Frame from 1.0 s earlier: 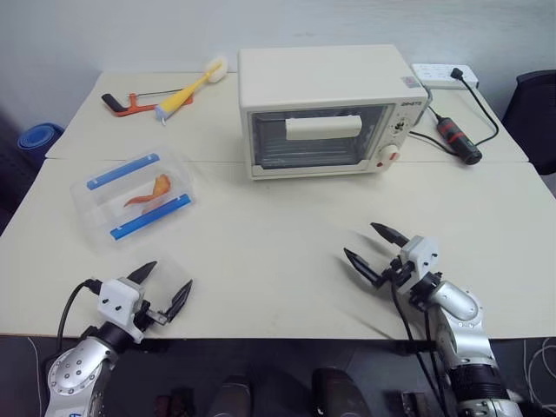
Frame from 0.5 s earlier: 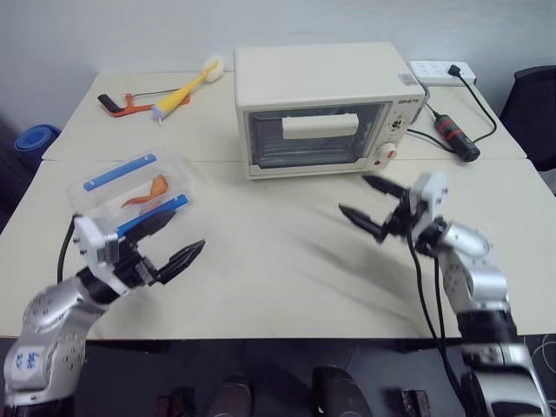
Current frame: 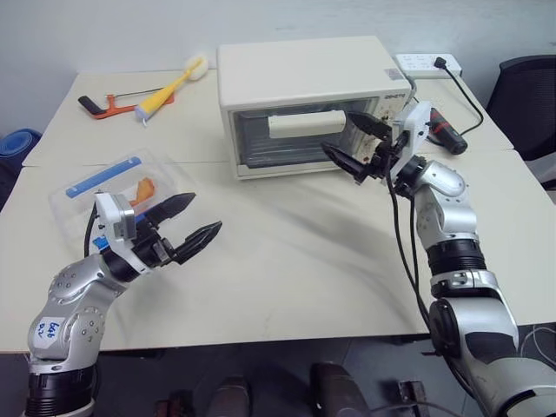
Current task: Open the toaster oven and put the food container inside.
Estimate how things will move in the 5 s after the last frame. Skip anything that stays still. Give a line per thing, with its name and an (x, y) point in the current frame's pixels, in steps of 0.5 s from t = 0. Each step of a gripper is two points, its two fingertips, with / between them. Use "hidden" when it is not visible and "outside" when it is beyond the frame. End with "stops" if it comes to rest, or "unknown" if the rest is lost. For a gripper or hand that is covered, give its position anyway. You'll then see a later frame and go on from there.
clear food container with blue clips: (114, 200) (112, 199) (116, 197) (121, 195) (123, 195) (129, 194) (135, 192) (125, 196) (109, 203) (116, 188) (259, 193)
glass toaster oven door with white handle: (300, 136) (306, 157) (309, 158) (313, 159) (310, 200) (313, 202) (318, 203) (312, 202) (302, 202) (305, 202) (311, 200)
left gripper: (195, 194)/(222, 222) (187, 186)/(215, 209) (218, 162)/(235, 175) (250, 138)/(255, 140) (264, 204)/(267, 208) (164, 181)/(189, 205) (50, 218)/(56, 226) (48, 212)/(50, 217) (76, 220)/(79, 224) (71, 187)/(73, 191) (213, 185)/(215, 189)
right gripper: (346, 112)/(321, 144) (342, 161)/(321, 196) (359, 170)/(337, 205) (376, 179)/(354, 215) (426, 230)/(397, 262) (368, 214)/(348, 255) (339, 207)/(322, 253) (331, 210)/(316, 257) (330, 216)/(316, 263) (340, 208)/(321, 254) (385, 212)/(358, 252)

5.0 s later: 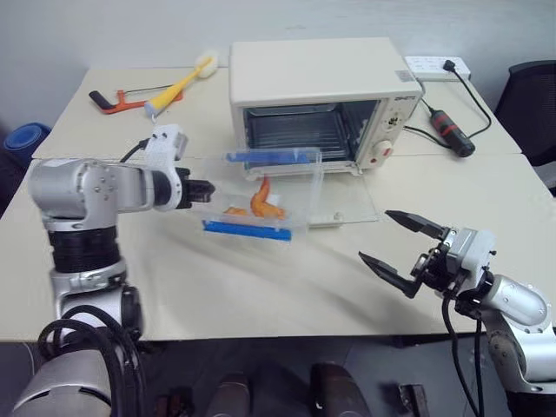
clear food container with blue clips: (259, 193) (279, 192) (300, 192) (300, 191) (301, 190) (303, 158) (301, 135) (299, 136) (292, 136) (287, 134) (288, 129)
glass toaster oven door with white handle: (311, 200) (314, 200) (316, 201) (316, 201) (318, 202) (308, 201) (308, 201) (306, 201) (300, 196) (294, 167) (292, 136)
left gripper: (213, 185)/(215, 189) (239, 178)/(241, 183) (266, 171)/(268, 176) (256, 190)/(258, 194) (250, 233)/(252, 235) (266, 197)/(268, 200) (261, 159)/(265, 162) (211, 200)/(218, 215) (191, 215)/(204, 246) (181, 195)/(202, 227) (175, 189)/(200, 220)
right gripper: (385, 212)/(358, 252) (394, 213)/(363, 252) (402, 214)/(367, 251) (370, 222)/(349, 243) (317, 236)/(315, 239) (330, 187)/(328, 190) (321, 143)/(320, 147) (367, 194)/(365, 197) (369, 210)/(367, 213) (354, 165)/(351, 168) (352, 127)/(349, 131)

